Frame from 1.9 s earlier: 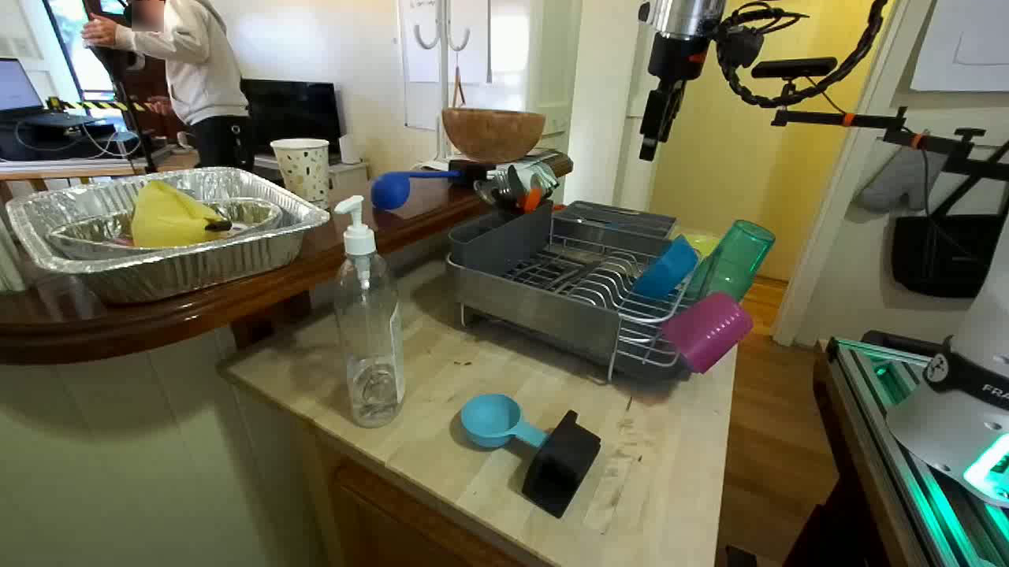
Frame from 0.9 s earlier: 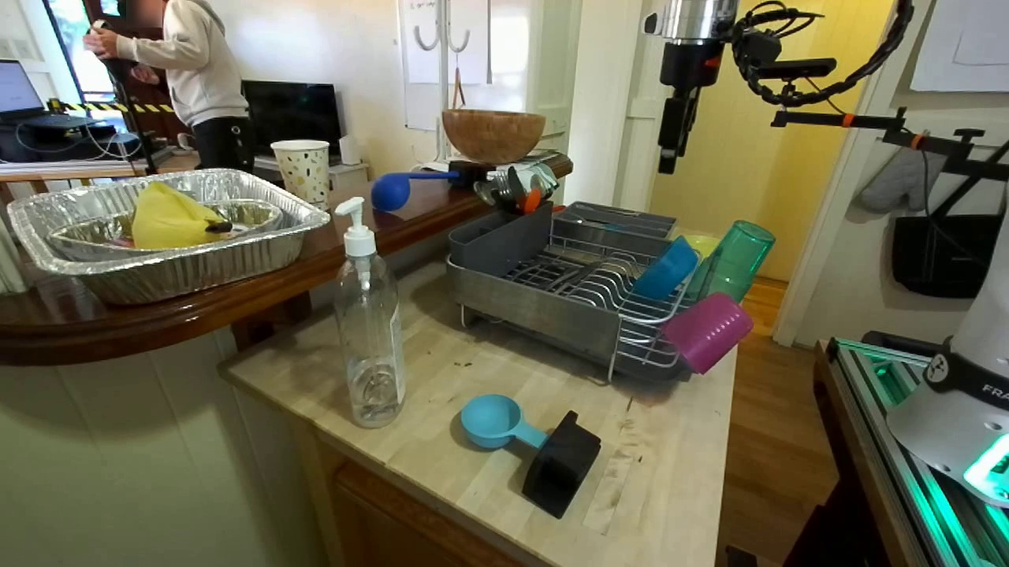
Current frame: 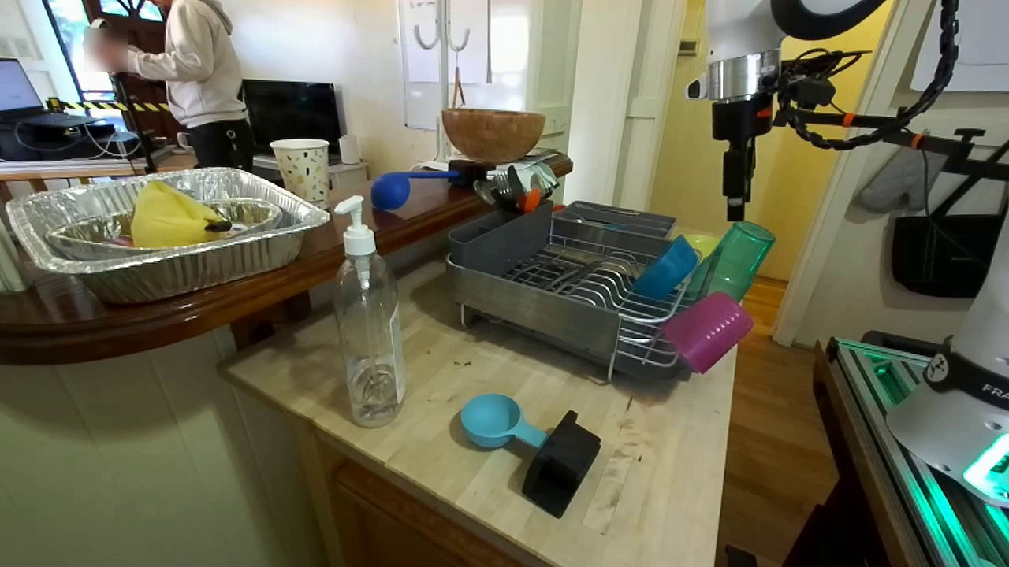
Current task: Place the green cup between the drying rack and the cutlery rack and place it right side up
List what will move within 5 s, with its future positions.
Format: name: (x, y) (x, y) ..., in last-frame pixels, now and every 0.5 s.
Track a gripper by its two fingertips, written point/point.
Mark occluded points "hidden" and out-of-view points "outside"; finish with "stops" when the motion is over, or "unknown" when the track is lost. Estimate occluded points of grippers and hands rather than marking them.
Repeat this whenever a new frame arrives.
green translucent cup: (732, 265) (732, 265) (732, 265) (732, 264) (733, 262) (734, 259) (749, 237) (778, 210) (814, 183) (811, 165) (785, 165)
gripper: (741, 202)/(736, 220) (744, 213)/(740, 231) (743, 224)/(744, 242) (743, 236)/(746, 250) (743, 236)/(746, 249) (742, 229)/(746, 239) (759, 204)/(766, 212) (783, 176)/(793, 180) (819, 148)/(831, 150) (826, 126)/(828, 134) (803, 133)/(796, 142)

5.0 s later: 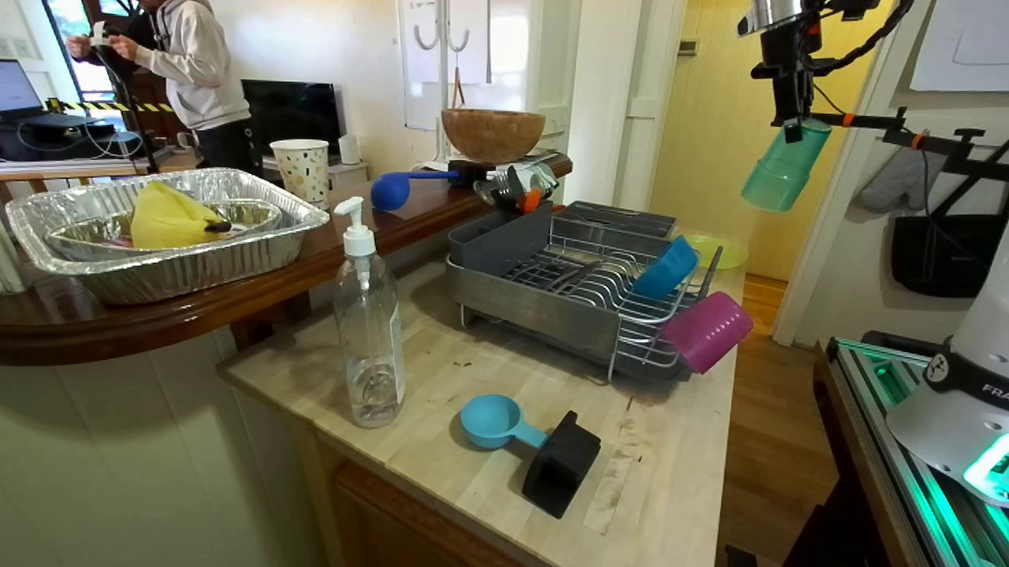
green translucent cup: (785, 165) (779, 166) (771, 168) (760, 173) (741, 197) (728, 221) (726, 236) (718, 247) (708, 252) (701, 249) (699, 247)
gripper: (803, 133)/(796, 142) (795, 135)/(785, 144) (795, 135)/(784, 144) (781, 144)/(769, 150) (755, 170)/(744, 174) (745, 194)/(734, 198) (741, 211)/(730, 215) (730, 221)/(719, 226) (718, 225)/(707, 232) (718, 210)/(704, 217) (721, 205)/(702, 210)

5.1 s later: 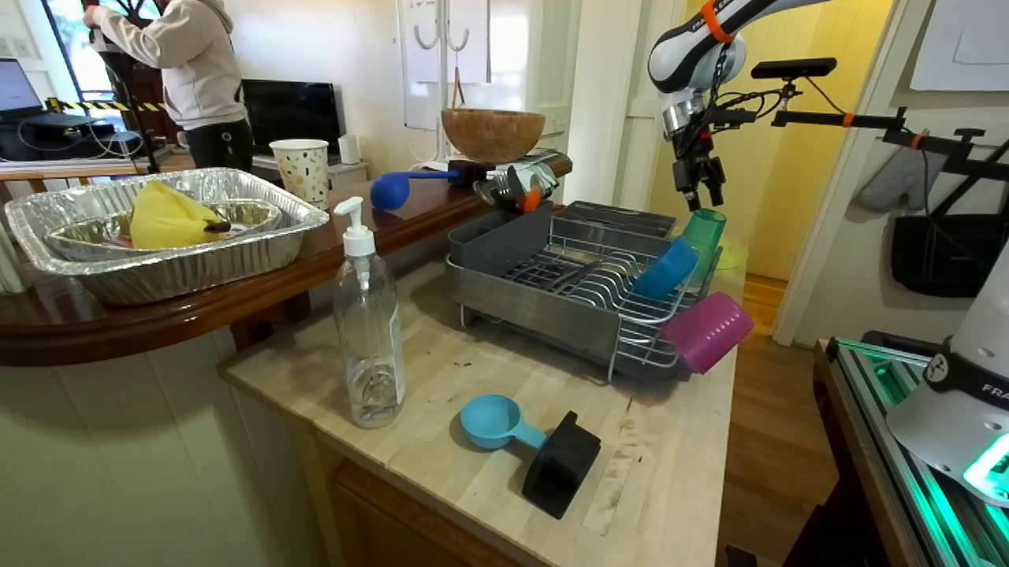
green translucent cup: (698, 247) (684, 247) (684, 247) (684, 247) (684, 247) (683, 247) (684, 246) (681, 241) (667, 233) (657, 231) (650, 231)
gripper: (719, 206)/(698, 211) (709, 207)/(681, 210) (713, 213)/(677, 214) (705, 220)/(666, 219) (701, 229)/(662, 229) (703, 232)/(667, 234) (700, 231)/(671, 234) (695, 222)/(668, 230) (678, 216)/(654, 223) (668, 212)/(644, 219) (659, 213)/(637, 219)

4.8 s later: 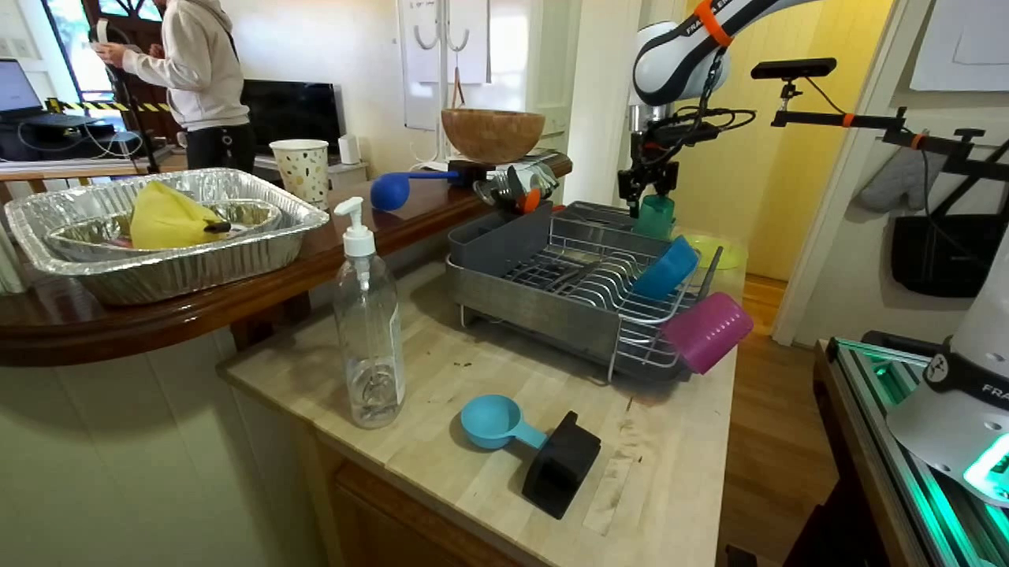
gripper: (659, 211)/(636, 218) (667, 213)/(640, 221) (675, 213)/(646, 222) (679, 200)/(649, 205) (669, 191)/(638, 189) (667, 202)/(634, 198) (664, 212)/(631, 210) (661, 219)/(627, 217) (659, 228)/(625, 227) (659, 236)/(627, 235) (657, 237)/(629, 238)

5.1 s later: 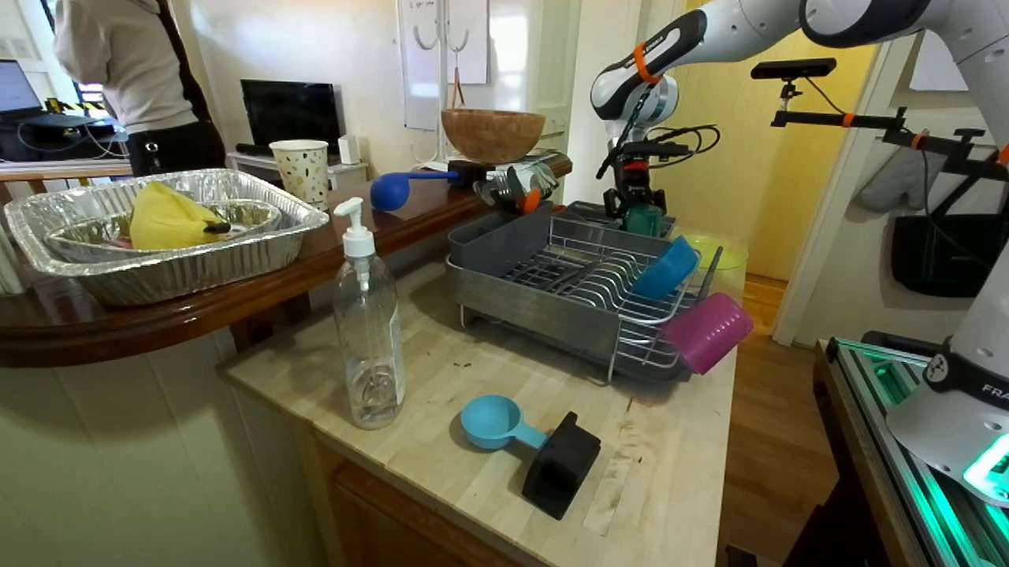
gripper: (655, 236)/(628, 237) (639, 228)/(615, 234) (629, 225)/(607, 230) (629, 225)/(608, 229) (626, 229)/(605, 233) (629, 232)/(610, 236) (636, 232)/(614, 237) (639, 229)/(617, 233) (655, 209)/(630, 211) (682, 192)/(653, 195) (674, 209)/(642, 214)

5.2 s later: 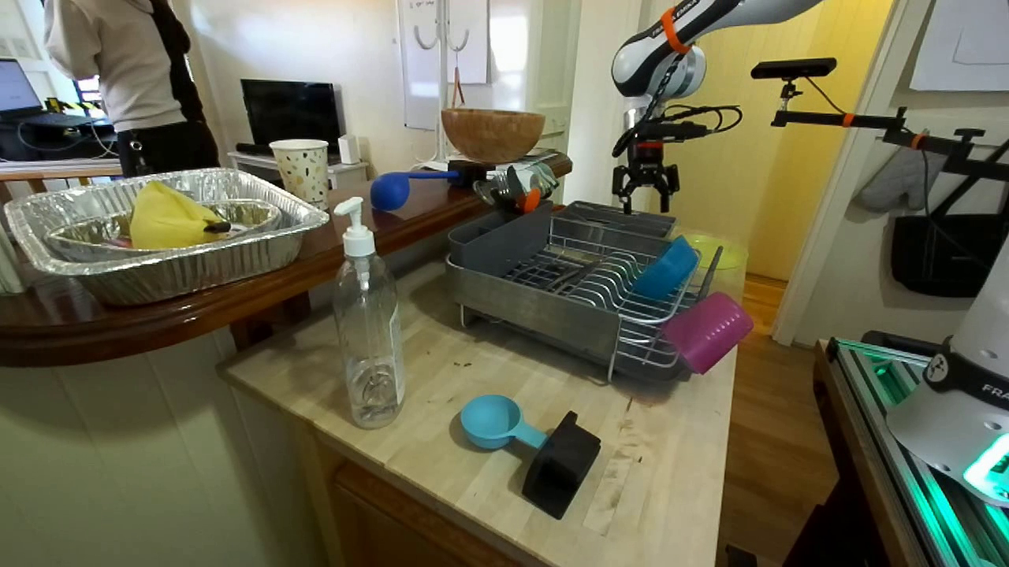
green translucent cup: (631, 250) (631, 250) (631, 250) (631, 250) (630, 246) (627, 232) (624, 215) (624, 217) (625, 219) (618, 221) (616, 230)
gripper: (665, 213)/(631, 215) (653, 222)/(618, 225) (649, 232)/(615, 237) (644, 243)/(629, 246) (643, 241)/(640, 242) (636, 218)/(634, 218) (632, 198)/(631, 199) (634, 197)/(633, 197) (638, 197)/(637, 197) (629, 194)/(628, 194) (629, 205)/(628, 205)

